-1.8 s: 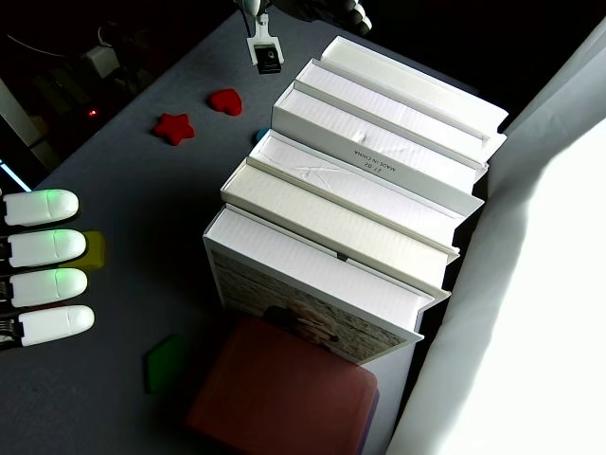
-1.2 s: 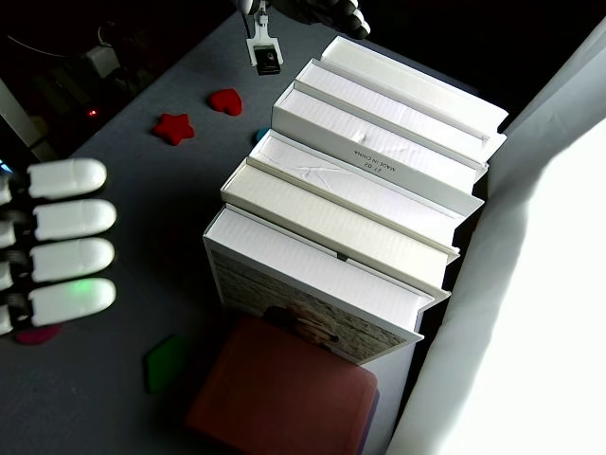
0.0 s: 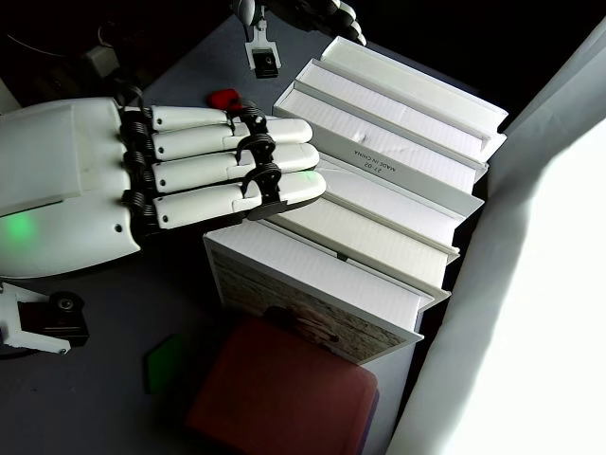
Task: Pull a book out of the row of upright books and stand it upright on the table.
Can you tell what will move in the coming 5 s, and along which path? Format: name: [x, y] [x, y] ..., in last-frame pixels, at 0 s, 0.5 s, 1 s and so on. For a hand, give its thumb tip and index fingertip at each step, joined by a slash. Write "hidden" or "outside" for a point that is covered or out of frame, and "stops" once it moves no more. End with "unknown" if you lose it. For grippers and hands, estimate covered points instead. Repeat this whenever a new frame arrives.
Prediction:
white book with dark portrait cover: [337, 226] [325, 216] [268, 185] [230, 171] [228, 171] [228, 171] [228, 171] [228, 171] [219, 166] [208, 161] [196, 154]
white book with beige photo cover: [305, 293] [303, 294] [303, 294] [303, 295] [303, 295] [303, 295] [303, 295] [303, 295] [301, 298] [299, 302] [296, 307]
cream book: [322, 258] [320, 259] [320, 259] [320, 260] [320, 260] [320, 260] [320, 260] [320, 260] [318, 263] [316, 266] [312, 271]
left robot hand: [128, 218]/[325, 186] [128, 185]/[336, 145] [57, 142]/[245, 73] [19, 147]/[187, 86] [14, 147]/[183, 84] [0, 123]/[168, 51] [44, 139]/[179, 55] [89, 155]/[190, 58] [103, 157]/[184, 55] [110, 155]/[174, 50] [107, 146]/[159, 41]
right robot hand: [246, 25]/[365, 44] [246, 29]/[361, 45] [247, 24]/[361, 44] [248, 27]/[363, 45] [247, 24]/[365, 44] [249, 27]/[365, 44] [249, 31]/[359, 41] [249, 34]/[354, 39] stops

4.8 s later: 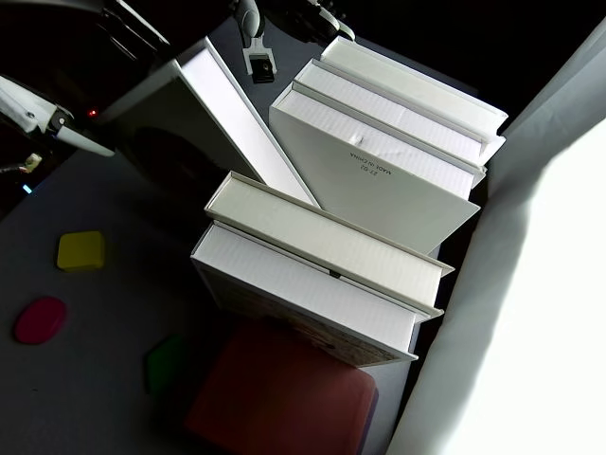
white book with dark portrait cover: [202, 157] [188, 149] [174, 141] [159, 136] [143, 138] [128, 138] [125, 133] [154, 133] [181, 138] [204, 144] [227, 142]
white book with beige photo cover: [297, 304] [293, 310] [289, 317] [286, 320] [287, 319] [287, 318] [287, 318] [287, 318] [289, 311] [295, 287] [295, 288]
cream book: [314, 268] [310, 275] [305, 281] [302, 285] [303, 284] [303, 282] [303, 282] [303, 282] [304, 276] [307, 249] [306, 250]
white book with dent and column logo: [355, 191] [355, 190] [355, 190] [354, 191] [352, 194] [350, 196] [350, 196] [350, 196] [355, 199] [376, 209] [388, 213]
left robot hand: [114, 154]/[169, 46] [97, 136]/[146, 33] [79, 118]/[123, 19] [63, 105]/[100, 17] [49, 100]/[79, 30] [33, 93]/[54, 37] [23, 79]/[30, 22] [63, 80]/[77, 27] [102, 91]/[119, 42] [120, 101]/[162, 59] [97, 101]/[221, 58]
right robot hand: [252, 37]/[354, 40] [251, 36]/[354, 40] [250, 35]/[353, 40] [250, 36]/[354, 42] [253, 41]/[355, 46] [256, 46]/[357, 49] [259, 47]/[360, 50] [259, 48]/[360, 50] [259, 48]/[361, 50] [258, 49]/[357, 49] [256, 51]/[345, 41]

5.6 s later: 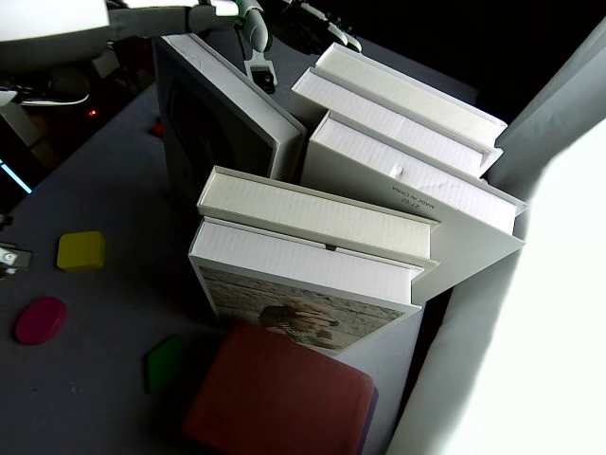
white book with dark portrait cover: [223, 136] [223, 136] [223, 136] [215, 136] [194, 134] [171, 132] [178, 113] [196, 96] stops
left robot hand: [88, 96]/[238, 10] [83, 94]/[245, 11] [109, 96]/[267, 14] [133, 97]/[266, 24] [125, 91]/[213, 42] [111, 86]/[164, 55] [125, 74]/[185, 37] [161, 62]/[229, 22] [142, 57]/[238, 15] [95, 57]/[233, 6] [55, 81]/[207, 25]
right robot hand: [260, 51]/[361, 51] [258, 49]/[360, 51] [258, 49]/[359, 52] [259, 50]/[359, 52] [259, 53]/[358, 52] [259, 55]/[358, 52] [251, 39]/[342, 54] [244, 26]/[328, 55] [247, 31]/[336, 55] [252, 39]/[351, 54] [254, 36]/[360, 46]

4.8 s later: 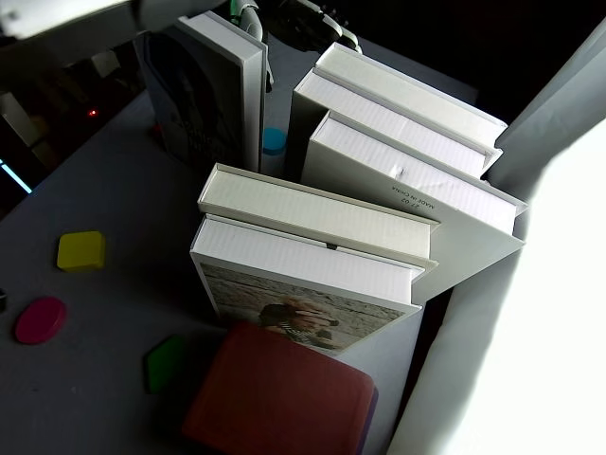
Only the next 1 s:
left robot hand: [66, 57]/[230, 0] [39, 116]/[172, 63] [11, 175]/[113, 126]
right robot hand: [255, 44]/[361, 54] [252, 25]/[358, 34] [249, 7]/[355, 15]

